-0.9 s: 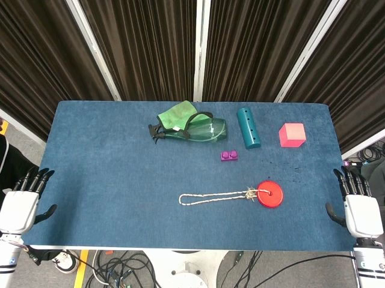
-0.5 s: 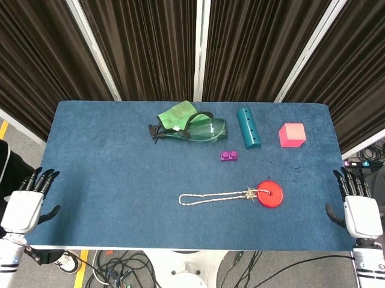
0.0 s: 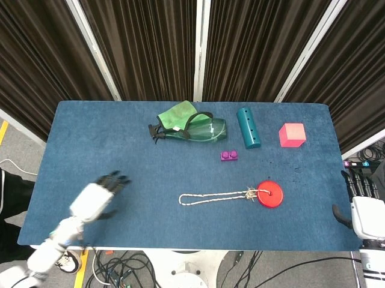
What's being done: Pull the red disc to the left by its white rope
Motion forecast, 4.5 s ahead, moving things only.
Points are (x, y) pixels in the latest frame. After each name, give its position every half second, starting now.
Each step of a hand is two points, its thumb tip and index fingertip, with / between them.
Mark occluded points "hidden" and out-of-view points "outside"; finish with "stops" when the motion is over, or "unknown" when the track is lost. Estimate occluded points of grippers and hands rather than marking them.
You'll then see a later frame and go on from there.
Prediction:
red disc: (270, 194) (270, 194) (270, 194) (257, 194) (238, 195) (211, 194) (160, 188) (111, 182) (95, 181) (95, 181)
white rope: (223, 197) (223, 197) (223, 197) (211, 199) (195, 202) (168, 191) (114, 177) (67, 174) (67, 177) (80, 186)
left robot hand: (117, 212)/(130, 181) (167, 221)/(188, 196) (169, 219)/(188, 199) (164, 218)/(183, 198) (158, 215)/(175, 196) (130, 196)/(138, 183) (74, 176)/(76, 165) (27, 173)/(28, 162) (50, 177)/(53, 160) (69, 181)/(74, 149)
right robot hand: (333, 205)/(342, 171) (343, 206)/(355, 172) (345, 207)/(358, 172) (344, 206)/(356, 172) (342, 206)/(353, 172) (339, 205)/(349, 171) (335, 204)/(346, 171) stops

